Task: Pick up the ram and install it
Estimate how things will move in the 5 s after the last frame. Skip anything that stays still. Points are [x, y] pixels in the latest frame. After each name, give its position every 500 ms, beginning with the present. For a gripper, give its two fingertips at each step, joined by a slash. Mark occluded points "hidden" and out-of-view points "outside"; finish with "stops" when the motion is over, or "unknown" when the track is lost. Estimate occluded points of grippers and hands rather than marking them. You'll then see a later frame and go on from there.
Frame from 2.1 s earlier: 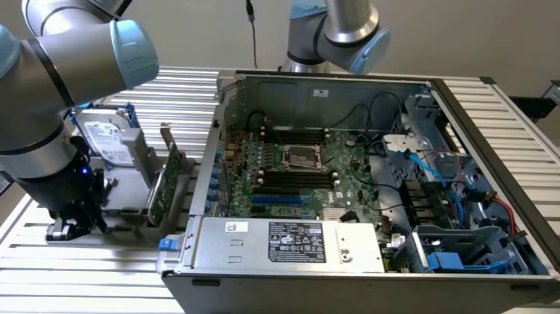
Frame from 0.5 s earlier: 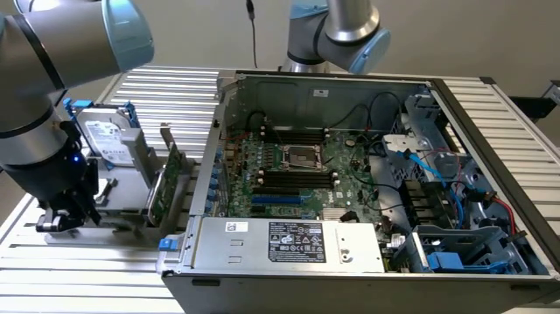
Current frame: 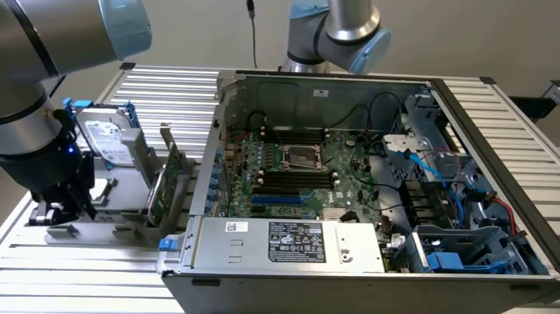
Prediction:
green RAM stick: [78, 216] [77, 213] [77, 208] [78, 201] [81, 194] [85, 186] [90, 177] [95, 168] [101, 161] [110, 155] [118, 149]
gripper: [88, 218]/[87, 220] [87, 214]/[86, 216] [88, 209]/[87, 210] [87, 202]/[87, 203] [90, 193]/[89, 195] [94, 185]/[94, 187] [100, 177]/[99, 179] [106, 168]/[105, 169] [112, 158]/[112, 160] [119, 151]/[119, 153] [127, 145]/[126, 146]

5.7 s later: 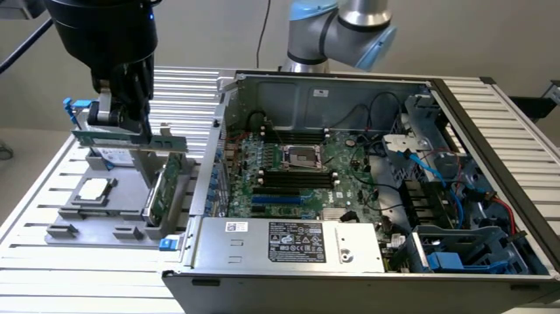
green RAM stick: [130, 141] [142, 139] [154, 136] [166, 134] [179, 132] [192, 129] [204, 127] [217, 125] [233, 123] [249, 122] [262, 122]
gripper: [145, 138]/[144, 140] [157, 135]/[157, 137] [169, 133]/[169, 135] [181, 131]/[181, 133] [192, 129]/[192, 131] [204, 127]/[204, 129] [217, 125]/[216, 127] [231, 123]/[231, 125] [247, 120]/[247, 122] [261, 119]/[261, 121] [274, 120]/[274, 121]

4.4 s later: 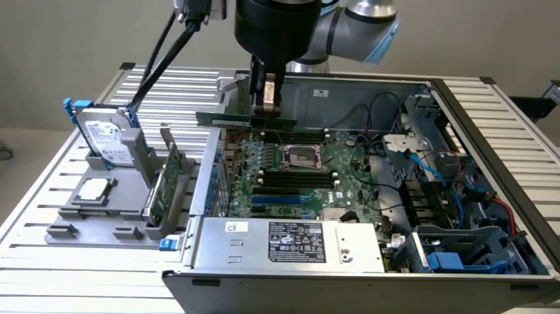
green RAM stick: [246, 122] [260, 122] [269, 121] [276, 120] [283, 119] [287, 120] [291, 121] [295, 123] [299, 124] stops
gripper: [259, 119]/[259, 121] [272, 120]/[272, 122] [281, 118]/[281, 120] [287, 117]/[287, 119] [294, 115]/[294, 117] [301, 114]/[301, 115] [306, 114]/[307, 115] [307, 117]/[308, 118] [311, 121]/[311, 122] [310, 119]/[310, 121] [307, 116]/[307, 117]

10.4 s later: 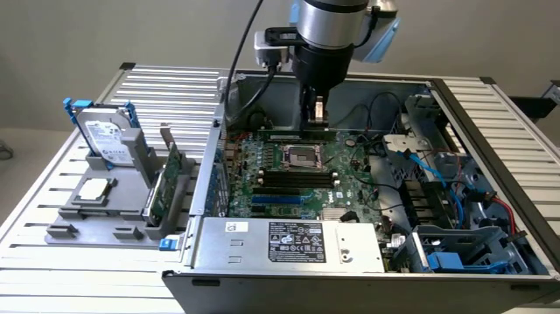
green RAM stick: [297, 136] [298, 140] [299, 145] [300, 149] [301, 153] [303, 155] [305, 158] [305, 162] [304, 165] [301, 168] [300, 171]
gripper: [305, 133]/[305, 134] [306, 137]/[306, 138] [307, 141]/[307, 142] [308, 146]/[309, 147] [309, 149]/[310, 150] [310, 152]/[310, 153] [312, 155]/[313, 156] [312, 159]/[313, 160] [311, 162]/[311, 163] [309, 165]/[309, 167] [308, 169]/[308, 170]

